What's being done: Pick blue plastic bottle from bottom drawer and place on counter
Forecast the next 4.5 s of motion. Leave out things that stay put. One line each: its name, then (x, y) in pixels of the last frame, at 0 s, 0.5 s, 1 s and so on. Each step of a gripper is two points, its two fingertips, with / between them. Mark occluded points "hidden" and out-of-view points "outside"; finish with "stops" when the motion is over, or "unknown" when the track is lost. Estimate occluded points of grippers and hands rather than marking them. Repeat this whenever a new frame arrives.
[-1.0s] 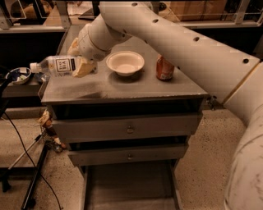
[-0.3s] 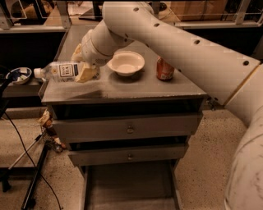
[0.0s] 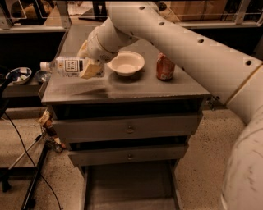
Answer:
clear plastic bottle with white label: (75, 67) (71, 66) (70, 67) (70, 69) (70, 71) (76, 73) (80, 75) stops
robot gripper: (82, 77)/(78, 60) (78, 75)/(75, 59) (77, 76)/(74, 59) (77, 78)/(74, 61) (77, 80)/(74, 63) (82, 82)/(79, 66) (86, 84)/(83, 68) stops

